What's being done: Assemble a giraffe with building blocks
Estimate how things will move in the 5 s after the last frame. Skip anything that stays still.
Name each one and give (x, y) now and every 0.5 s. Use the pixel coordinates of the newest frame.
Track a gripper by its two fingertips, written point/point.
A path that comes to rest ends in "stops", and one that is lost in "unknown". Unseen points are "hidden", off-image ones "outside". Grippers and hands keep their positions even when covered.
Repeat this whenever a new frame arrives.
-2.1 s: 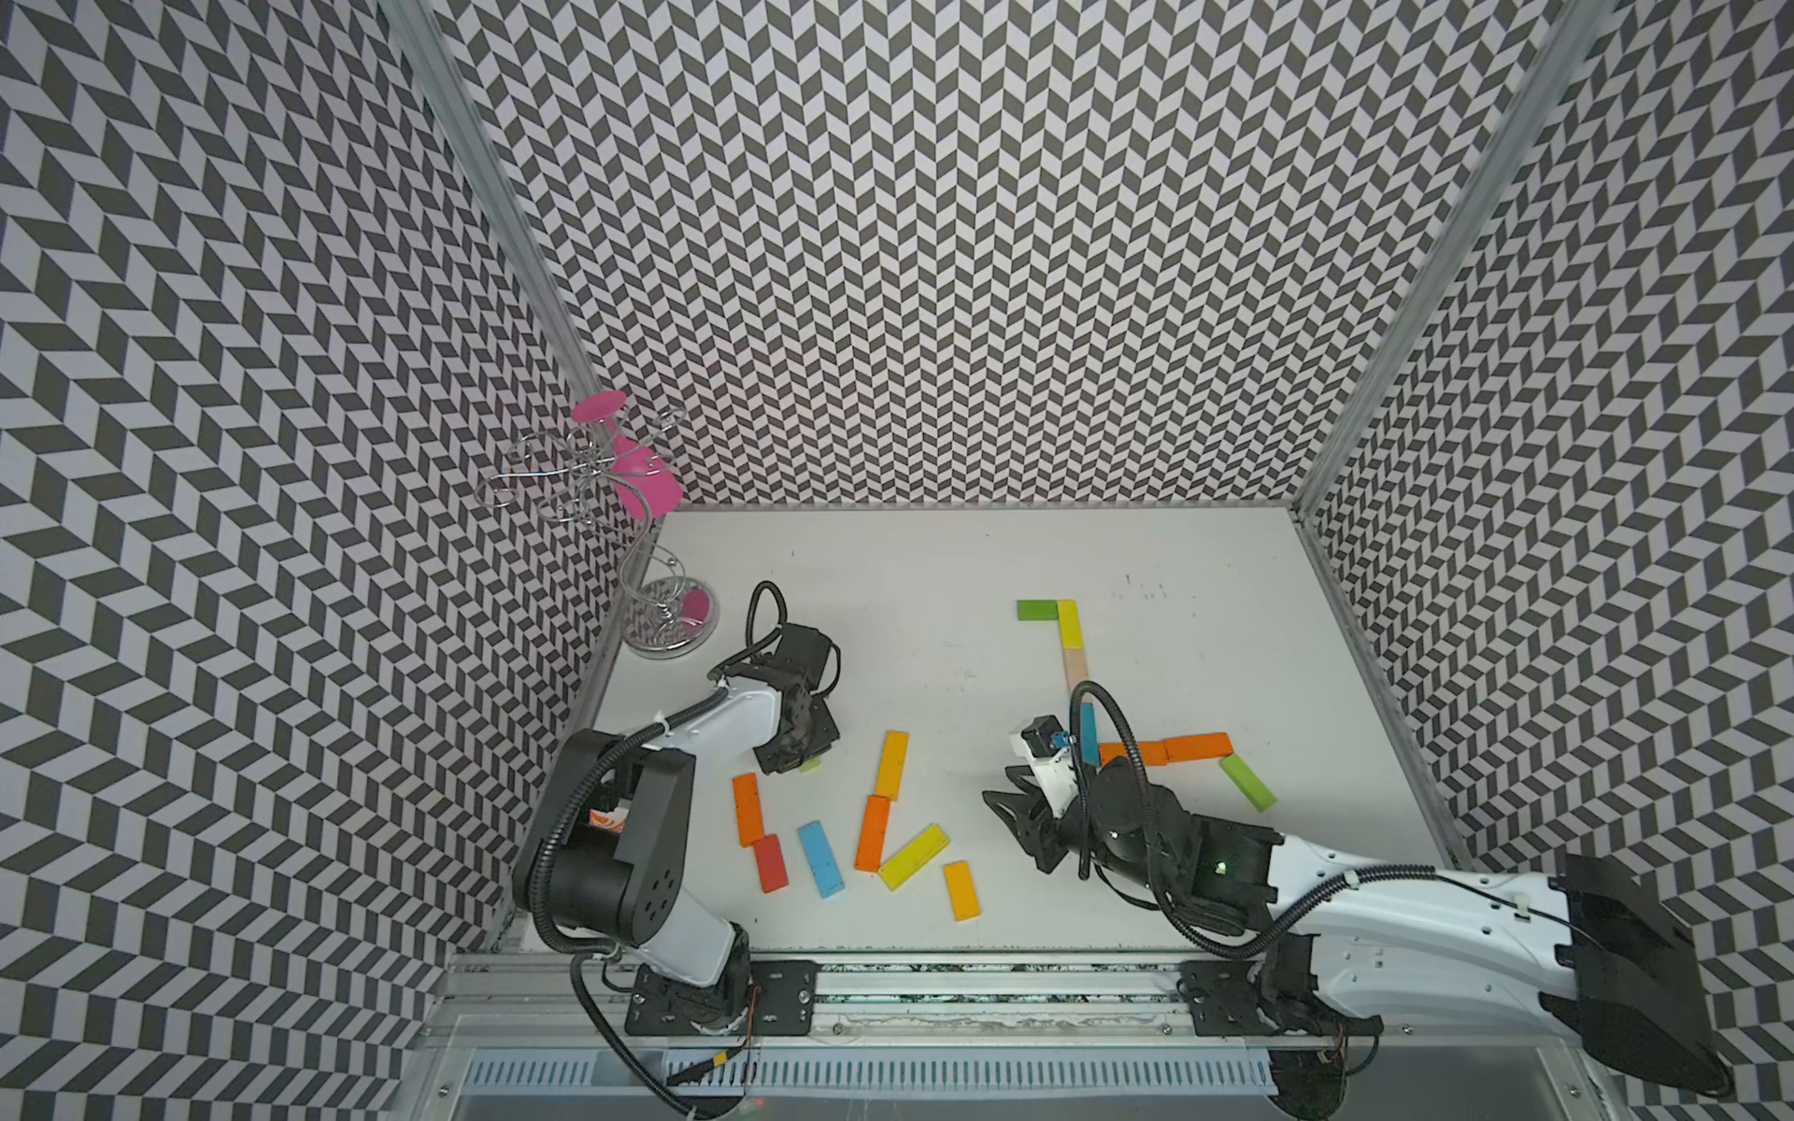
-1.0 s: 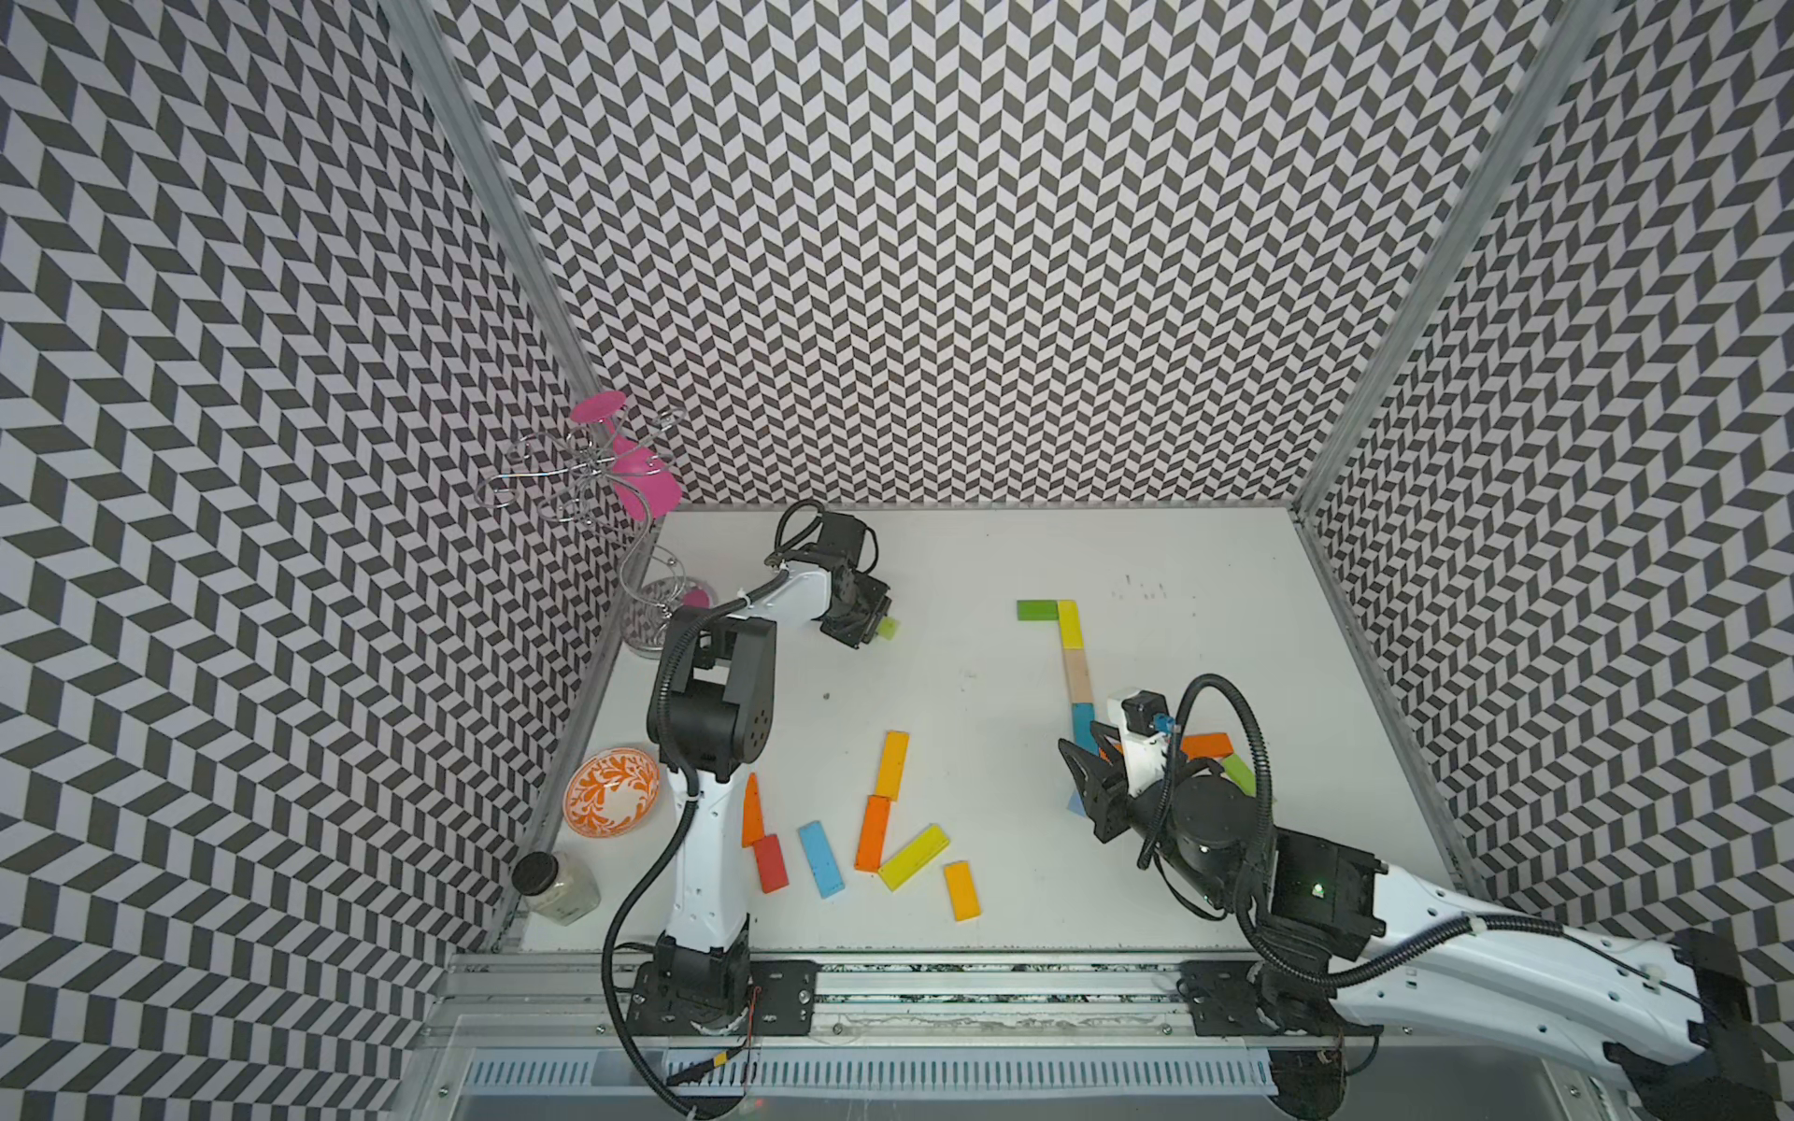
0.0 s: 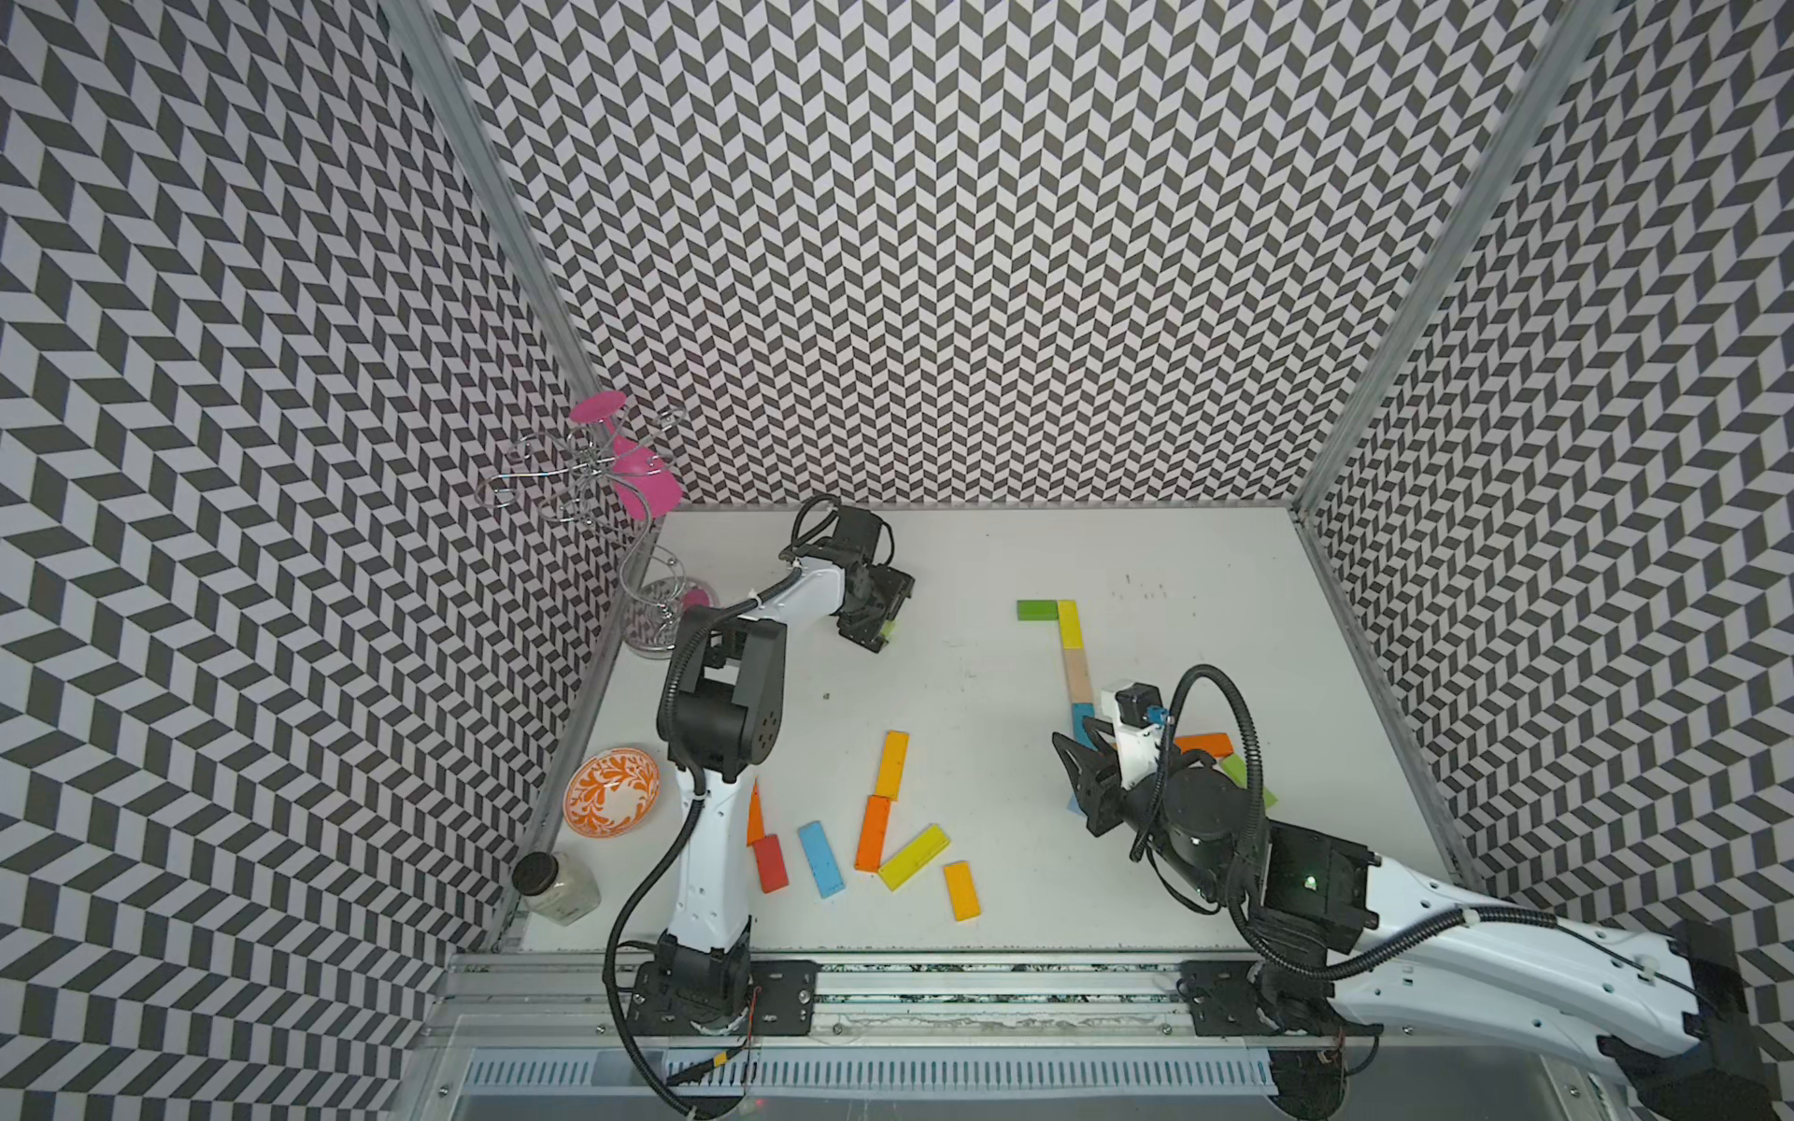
left gripper: (900, 605)/(877, 647) (900, 601)/(880, 641) (900, 596)/(874, 645) (870, 608)/(848, 661) (821, 635)/(818, 679) (772, 662)/(788, 697) (765, 670)/(785, 703) (762, 667)/(785, 701) (768, 664)/(788, 698) (776, 667)/(793, 701) (786, 670)/(803, 703)
right gripper: (1051, 737)/(1082, 720) (1051, 737)/(1082, 720) (1047, 735)/(1080, 718) (1006, 744)/(1044, 733) (940, 765)/(985, 763) (874, 786)/(926, 793) (861, 782)/(908, 793) (866, 782)/(905, 793) (875, 745)/(914, 751) (894, 675)/(931, 681) (894, 653)/(931, 656)

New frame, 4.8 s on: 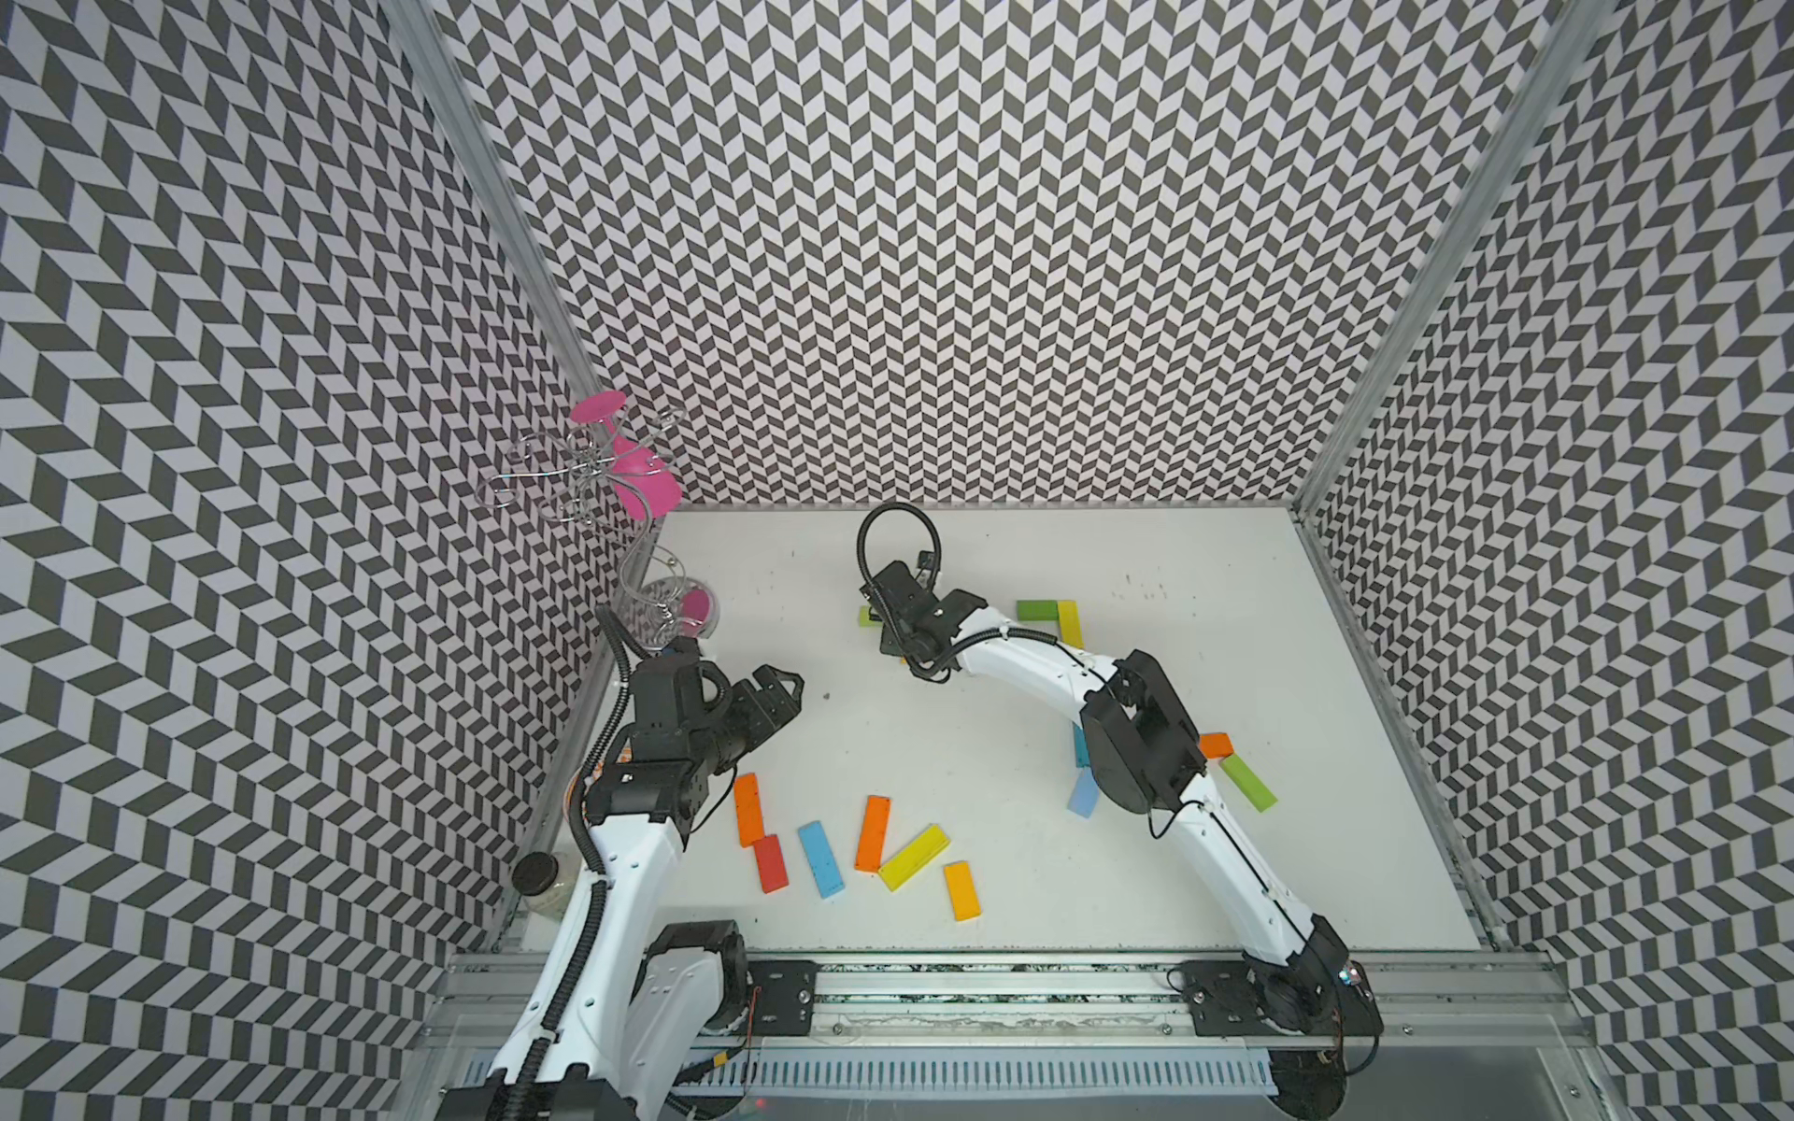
left gripper: (785, 670)/(802, 703) (787, 670)/(804, 703) (788, 670)/(804, 703) (788, 670)/(804, 703) (788, 670)/(804, 704) (788, 672)/(804, 705) (788, 673)/(804, 706) (790, 673)/(807, 706) (893, 647)/(899, 682) (935, 648)/(906, 664) (928, 652)/(884, 654)
right gripper: (894, 656)/(931, 659) (894, 650)/(931, 653) (893, 649)/(929, 652) (891, 650)/(928, 653) (890, 651)/(927, 654) (888, 654)/(926, 656) (886, 656)/(925, 659) (883, 656)/(928, 659) (985, 654)/(1012, 635) (1053, 670)/(1071, 640) (1071, 679)/(1088, 648)

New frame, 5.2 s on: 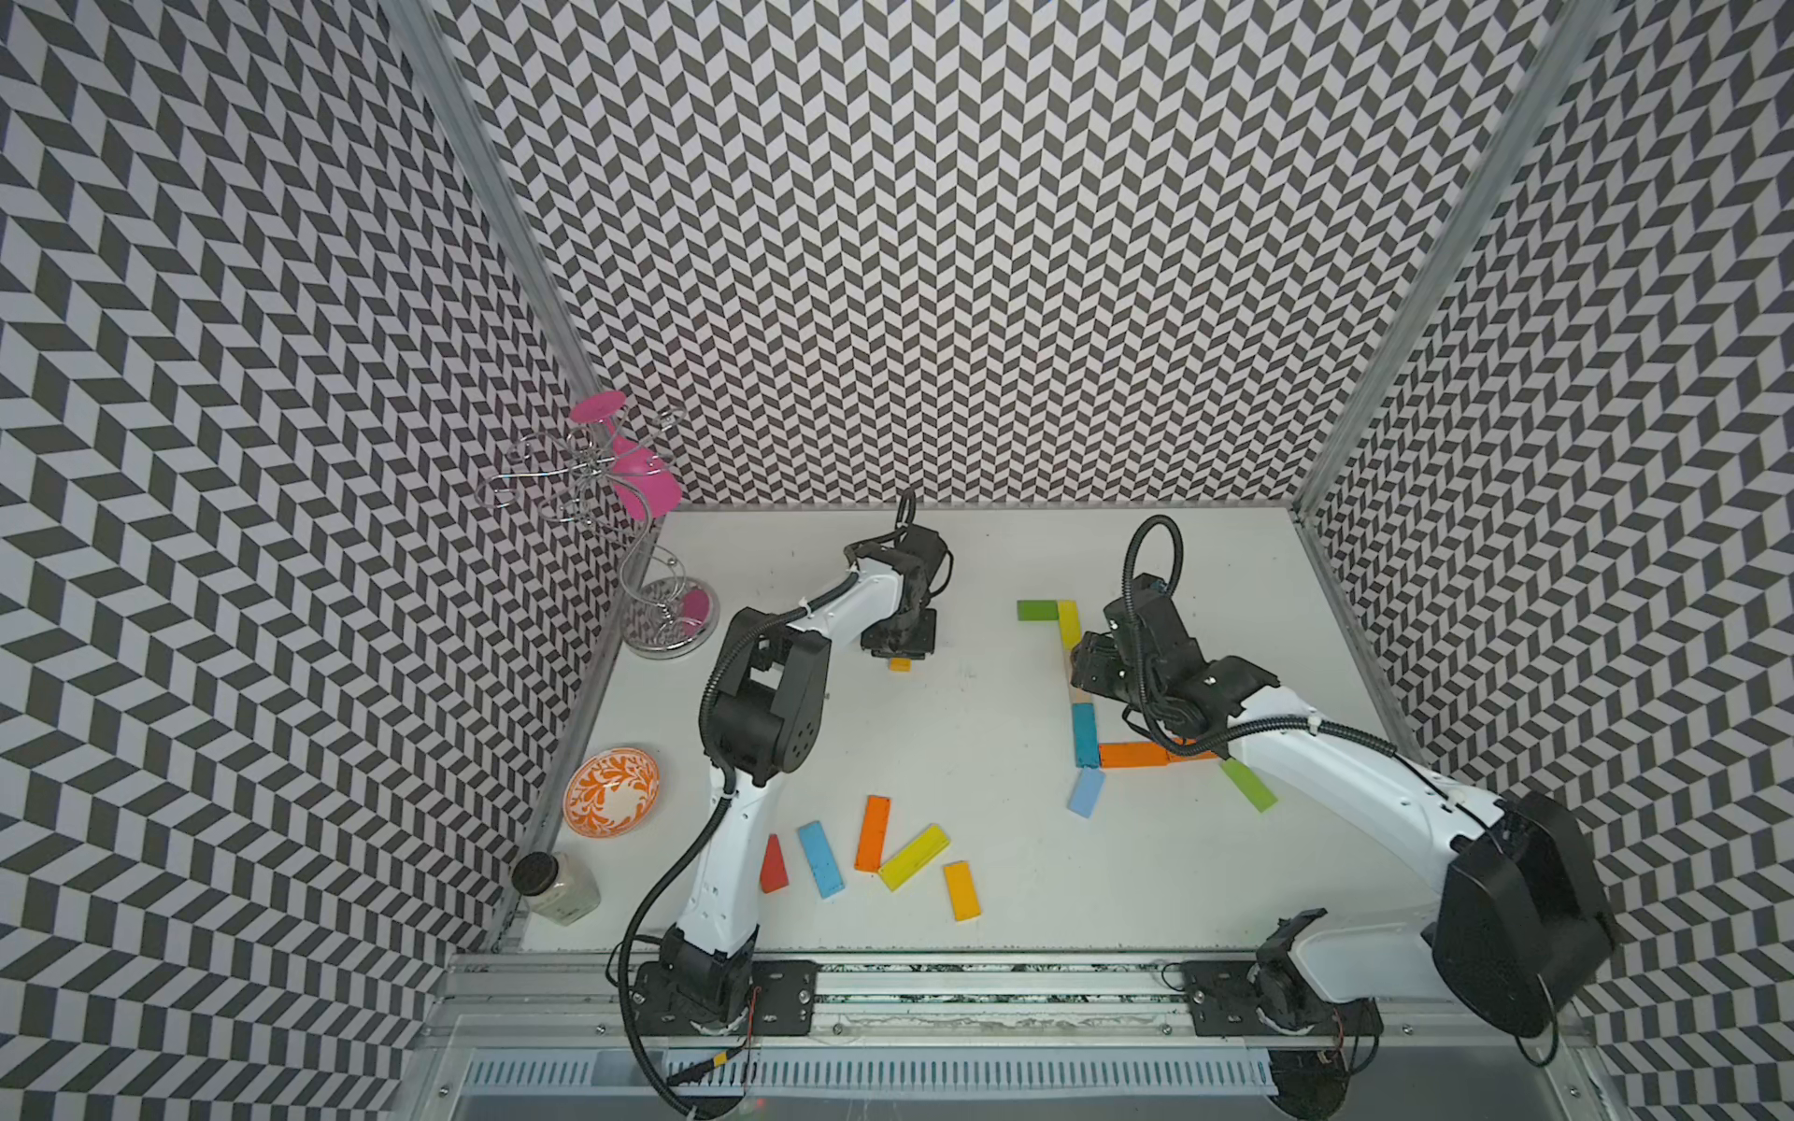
left gripper: (922, 650)/(883, 650) (925, 643)/(885, 643) (921, 644)/(881, 644) (922, 645)/(873, 645) (903, 622)/(897, 664) (911, 838)/(849, 838) (922, 852)/(852, 849) (925, 849)/(857, 847) (928, 847)/(863, 844) (945, 875)/(875, 870) (940, 868)/(871, 869)
right gripper: (1071, 678)/(1088, 647) (1068, 678)/(1085, 647) (1068, 678)/(1085, 647) (1066, 678)/(1083, 647) (1065, 681)/(1082, 650) (1032, 737)/(1037, 703) (1009, 816)/(1015, 796) (997, 829)/(1016, 808) (985, 842)/(1017, 820) stops

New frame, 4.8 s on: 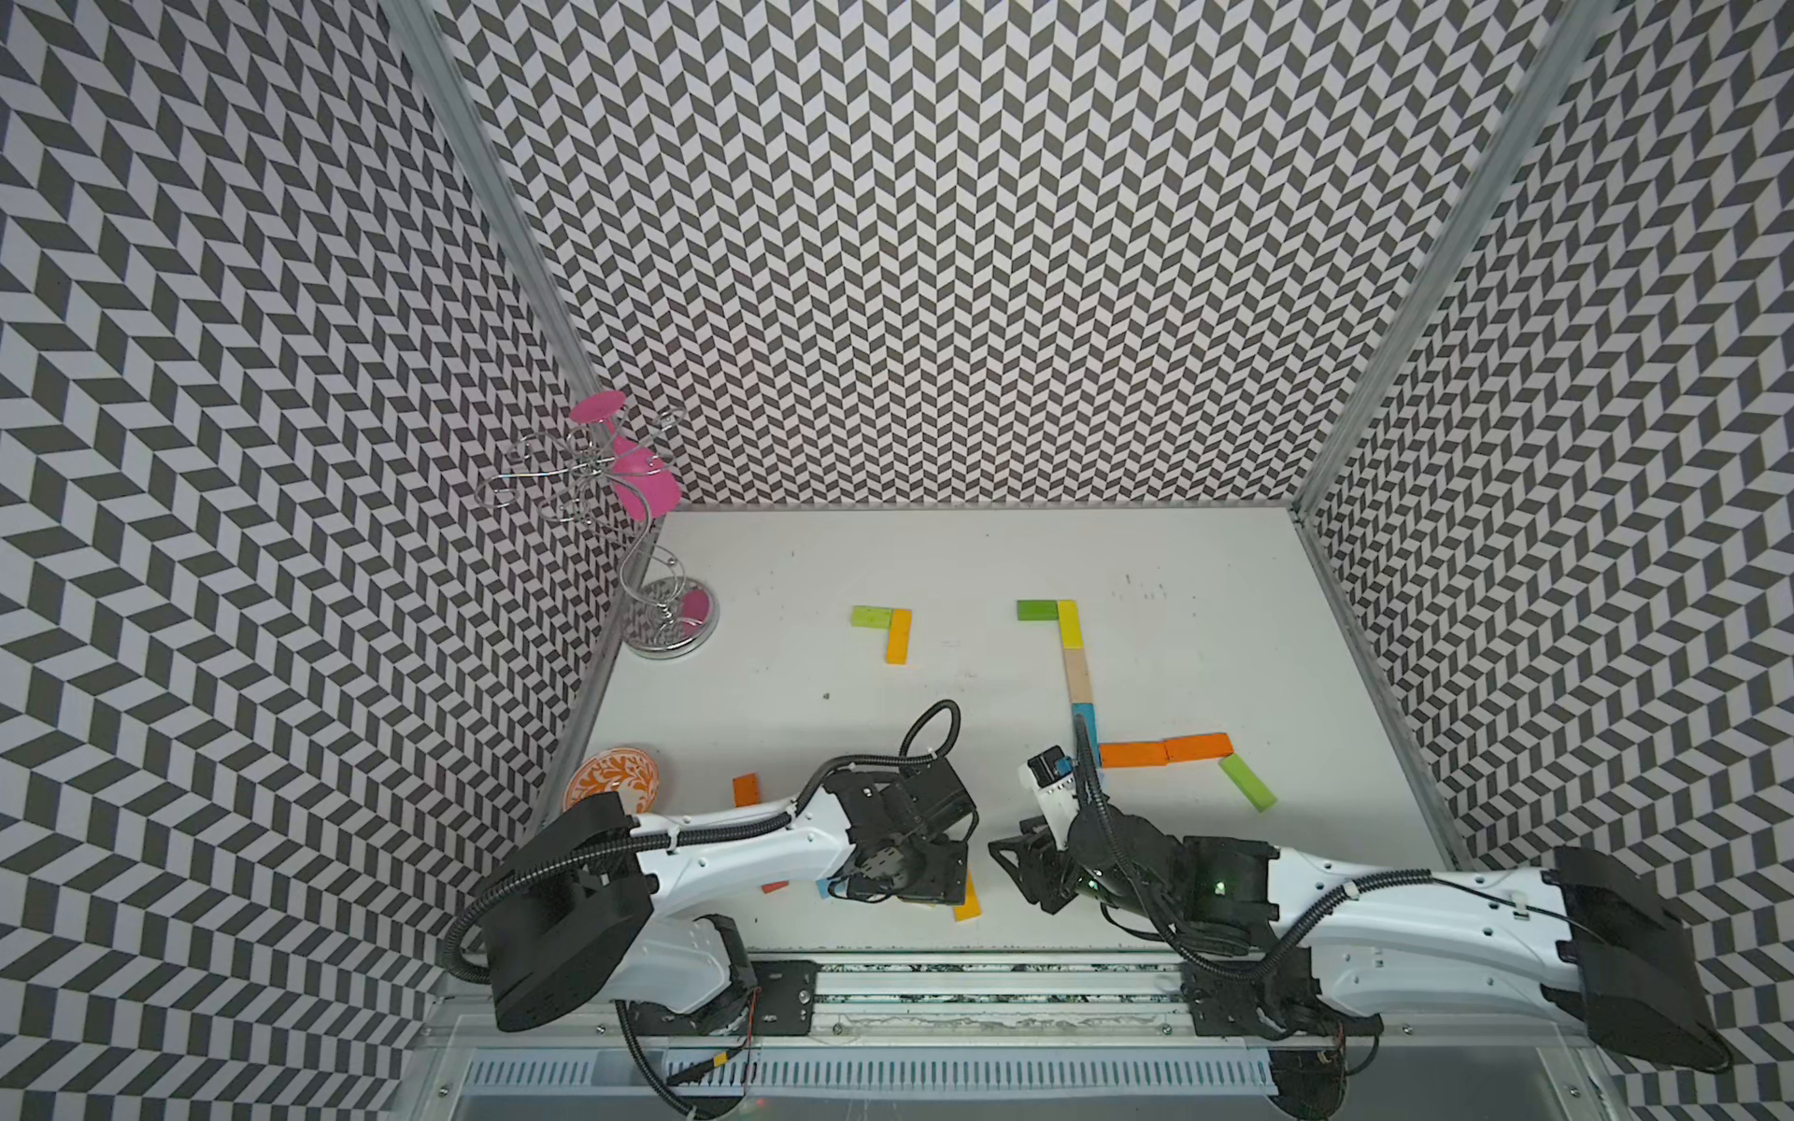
orange block: hidden (897, 852) (889, 857) (887, 830) (886, 771) (886, 731) (887, 725) (890, 714) stops
left gripper: (956, 894)/(883, 888) (922, 839)/(857, 846) (906, 859)/(860, 862) (905, 827)/(863, 830) (907, 767)/(865, 768) (907, 739)/(863, 739) (907, 740)/(863, 740) (909, 725)/(868, 725) (912, 710)/(873, 710) stops
right gripper: (990, 846)/(1023, 824) (992, 841)/(1028, 819) (995, 841)/(1029, 818) (997, 841)/(1031, 818) (996, 838)/(1030, 815) (989, 828)/(1023, 807) (984, 816)/(1018, 797) (984, 807)/(1018, 788) stops

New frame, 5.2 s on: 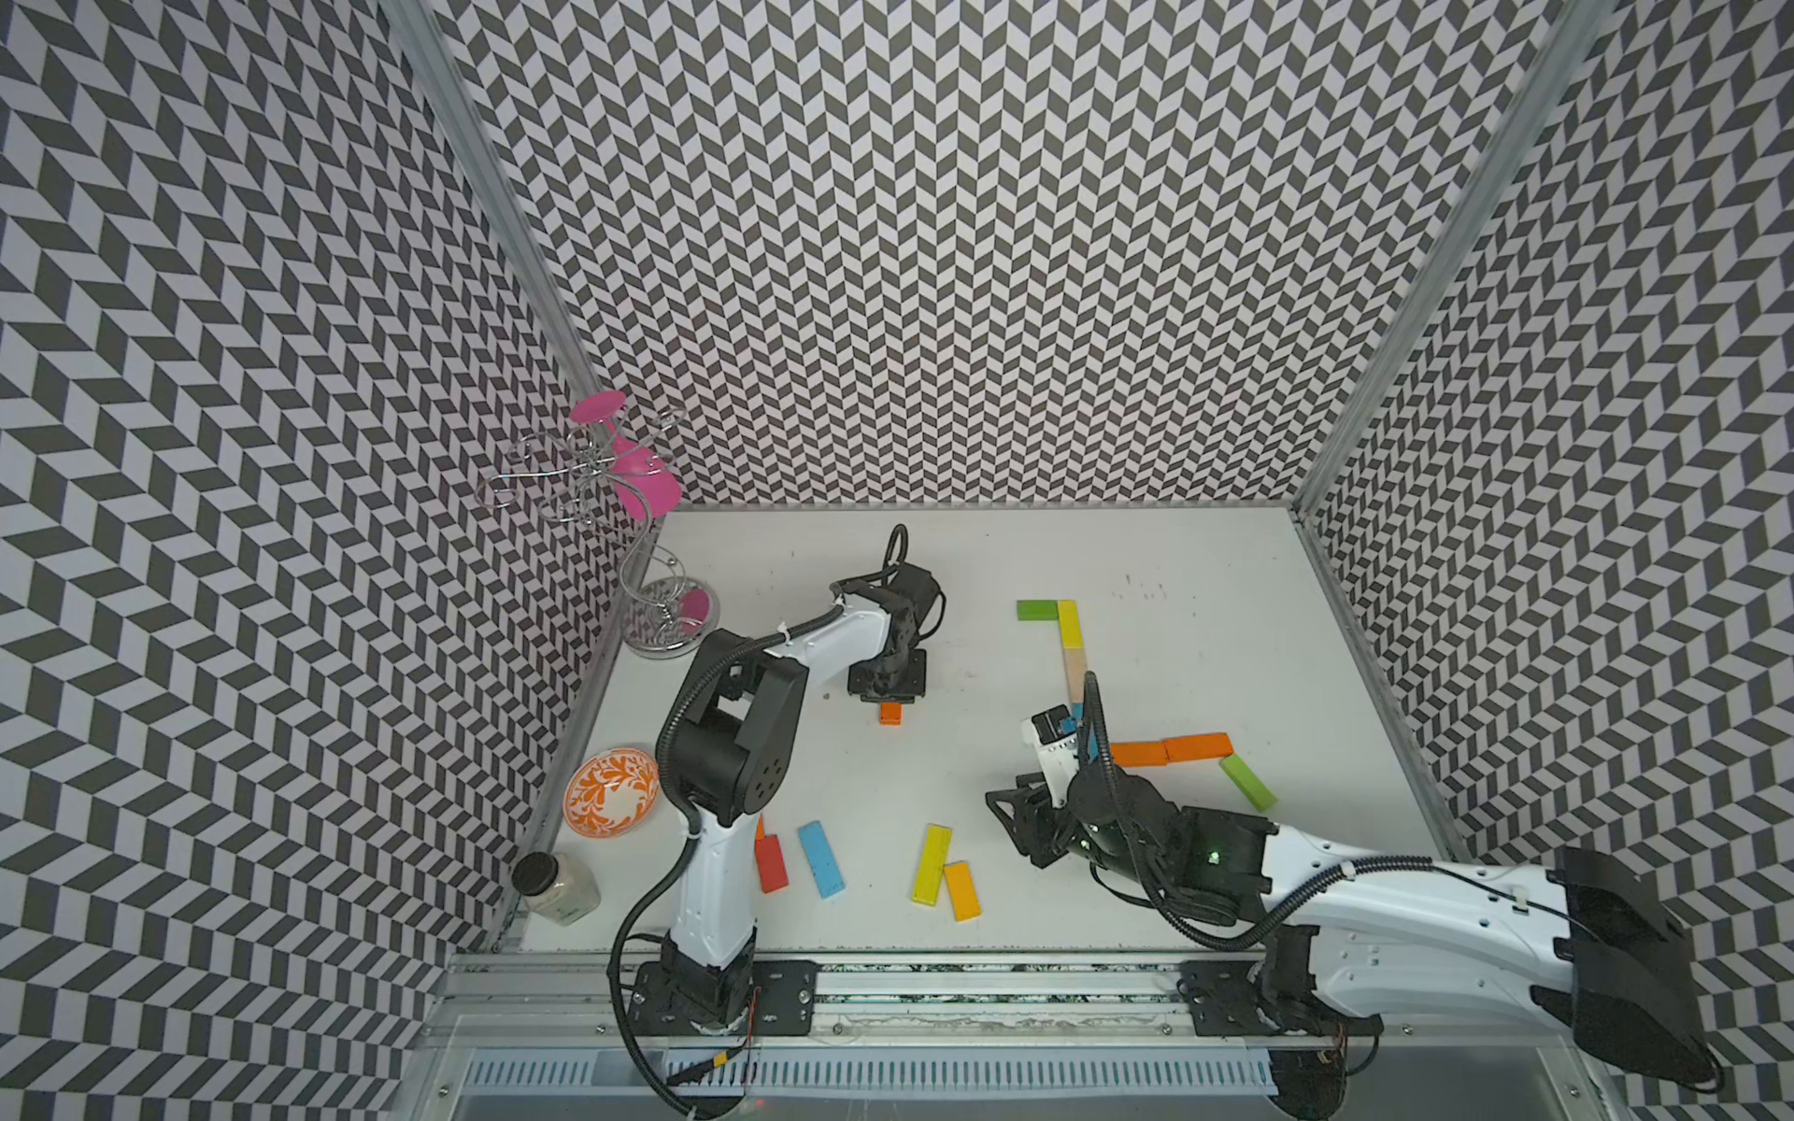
light blue block: (818, 858) (818, 858) (818, 858) (818, 858) (818, 858) (818, 858) (818, 858) (819, 858) (821, 860) (843, 833) (869, 798)
left gripper: (911, 695)/(872, 695) (912, 693)/(872, 693) (913, 691)/(872, 691) (916, 679)/(869, 681) (916, 649)/(864, 659) (853, 648)/(857, 698) (852, 786)/(828, 823) (866, 855)/(804, 867) (852, 864)/(802, 878) (868, 839)/(822, 848) (891, 806)/(848, 809)
right gripper: (984, 796)/(1018, 776) (985, 794)/(1019, 775) (986, 792)/(1020, 774) (987, 790)/(1020, 773) (986, 789)/(1019, 773) (965, 811)/(997, 791) (933, 886)/(958, 851) (925, 924)/(942, 877) (946, 901)/(970, 863) (962, 884)/(990, 846) (978, 867)/(1008, 828)

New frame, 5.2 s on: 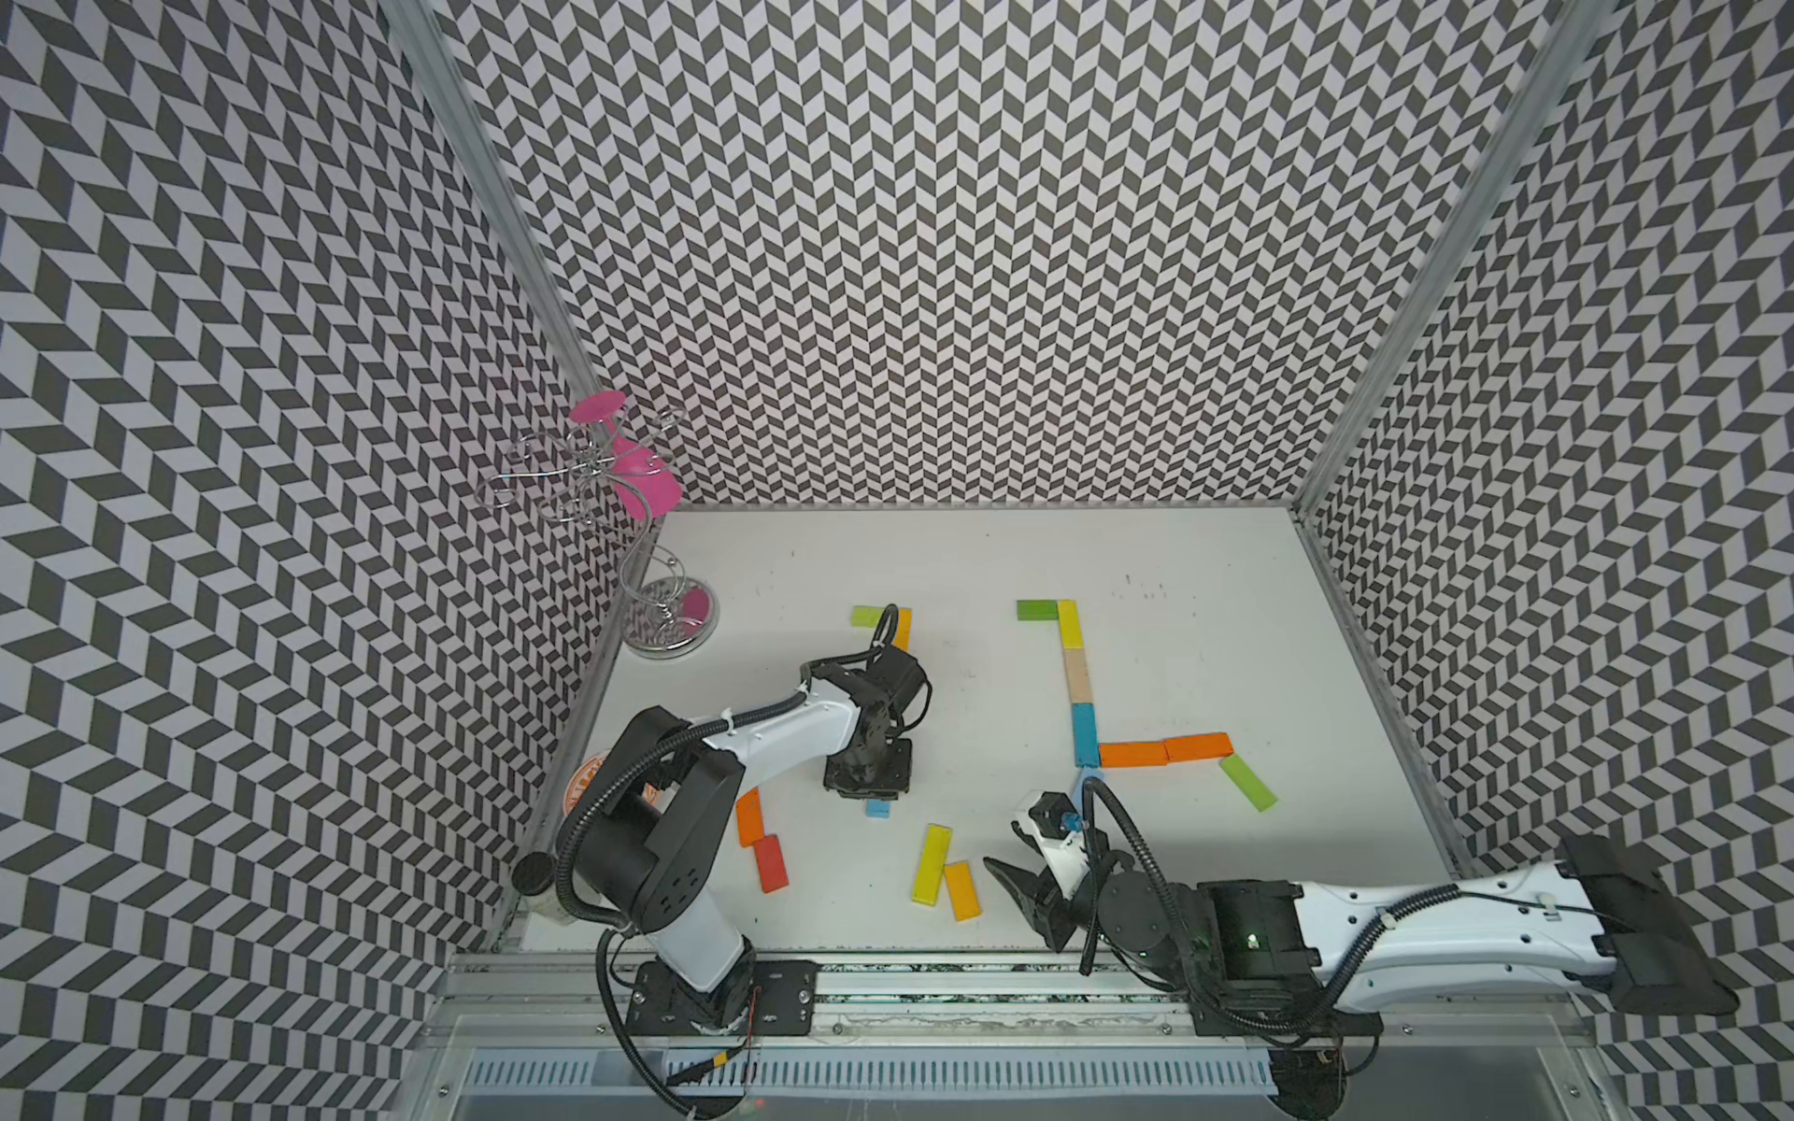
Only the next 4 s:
light blue block: (880, 785) (878, 781) (881, 768) (886, 751) stops
left gripper: (900, 793)/(858, 793) (898, 779)/(858, 777) (902, 761)/(861, 759) (908, 743)/(866, 740) (906, 738)/(866, 735) (908, 737)/(864, 734) (922, 721)/(859, 721) (877, 627)/(862, 669) (813, 640)/(818, 698)
right gripper: (984, 860)/(1015, 821) (972, 848)/(1003, 811) (966, 840)/(997, 805) (964, 832)/(995, 799) (969, 830)/(1000, 796) (970, 830)/(1001, 796) (970, 830)/(1001, 796) (957, 827)/(990, 796) (922, 858)/(961, 850)

